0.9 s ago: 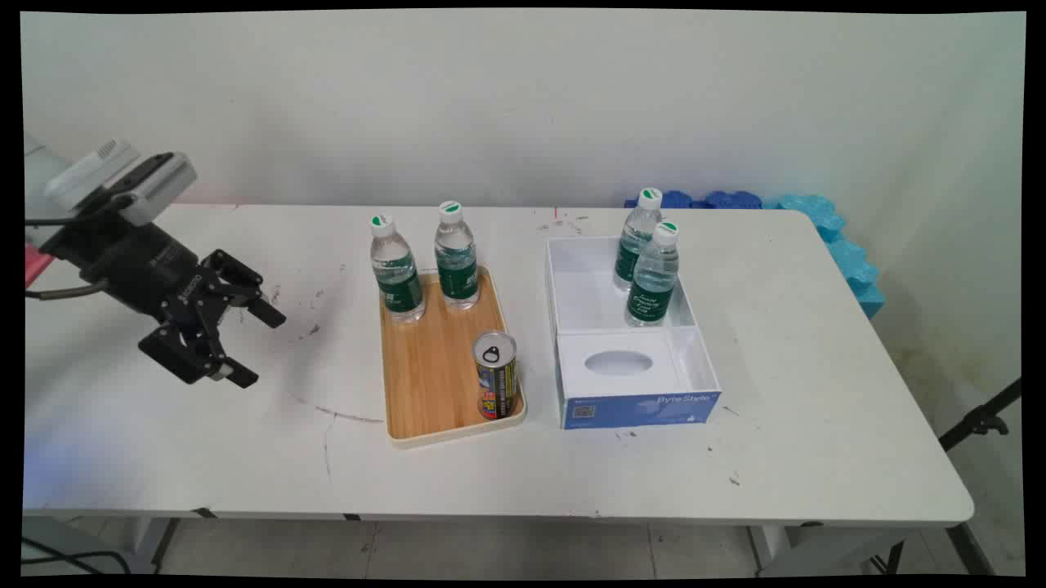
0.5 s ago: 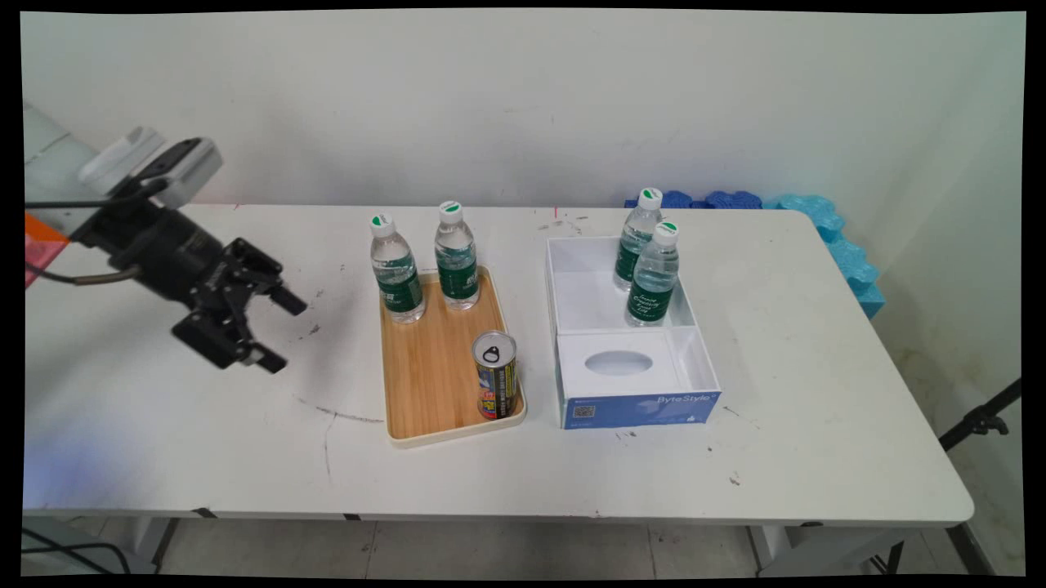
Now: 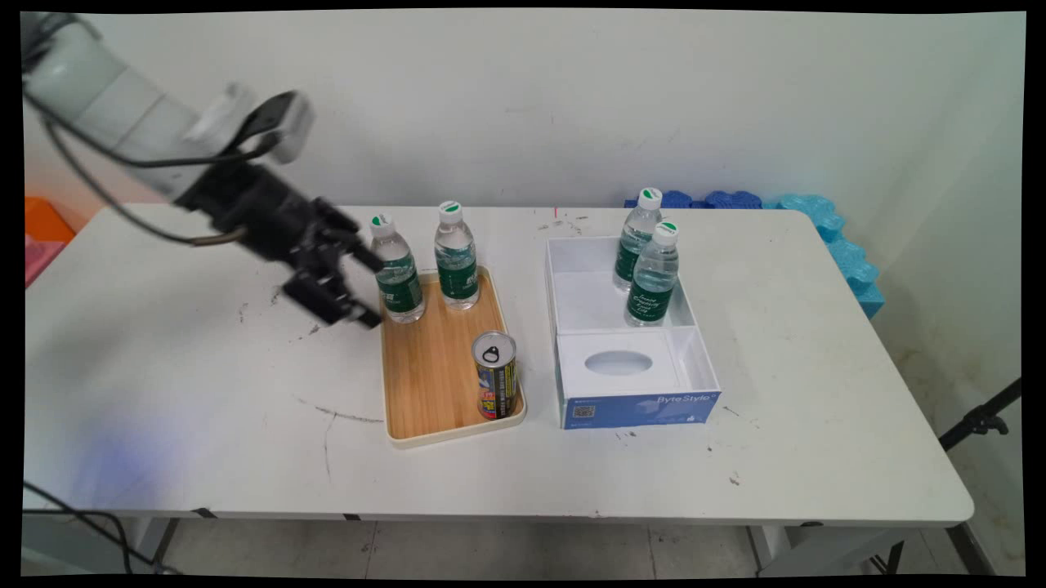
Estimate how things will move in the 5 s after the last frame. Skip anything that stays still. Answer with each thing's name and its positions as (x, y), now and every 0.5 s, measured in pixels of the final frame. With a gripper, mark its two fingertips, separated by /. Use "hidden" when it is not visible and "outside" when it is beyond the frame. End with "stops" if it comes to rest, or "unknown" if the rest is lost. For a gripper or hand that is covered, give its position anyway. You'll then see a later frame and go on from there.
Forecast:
clear water bottle with green label: (654, 278) (654, 278) (654, 278) (653, 278) (652, 278) (653, 276) (654, 260) (645, 227) (589, 214) (500, 238) (471, 278)
black two-finger gripper: (378, 322)/(381, 266) (499, 283)/(487, 229) (575, 285)/(559, 231) (632, 287)/(615, 235) (656, 286)/(642, 240) (665, 282)/(654, 244) (665, 264)/(655, 232) (658, 229)/(645, 196) (597, 216)/(588, 185) (503, 242)/(499, 209) (474, 281)/(472, 247)

